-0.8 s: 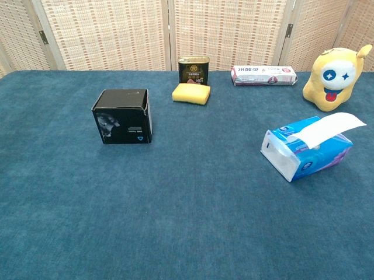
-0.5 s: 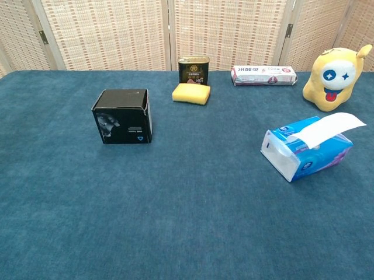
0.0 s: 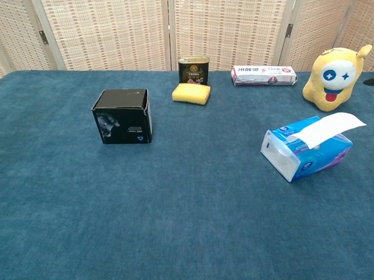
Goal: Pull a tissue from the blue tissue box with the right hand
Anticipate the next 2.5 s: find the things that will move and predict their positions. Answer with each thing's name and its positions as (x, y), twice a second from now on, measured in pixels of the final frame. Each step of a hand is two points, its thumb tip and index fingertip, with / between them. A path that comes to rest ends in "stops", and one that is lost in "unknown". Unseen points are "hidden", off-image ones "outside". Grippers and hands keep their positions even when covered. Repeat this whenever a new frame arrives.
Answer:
white tissue: (326, 129) (326, 133) (333, 123) (350, 100) (353, 164) (354, 202)
right robot hand: (373, 111)/(364, 82) (358, 129)/(345, 108) (349, 140)/(333, 124) outside outside outside

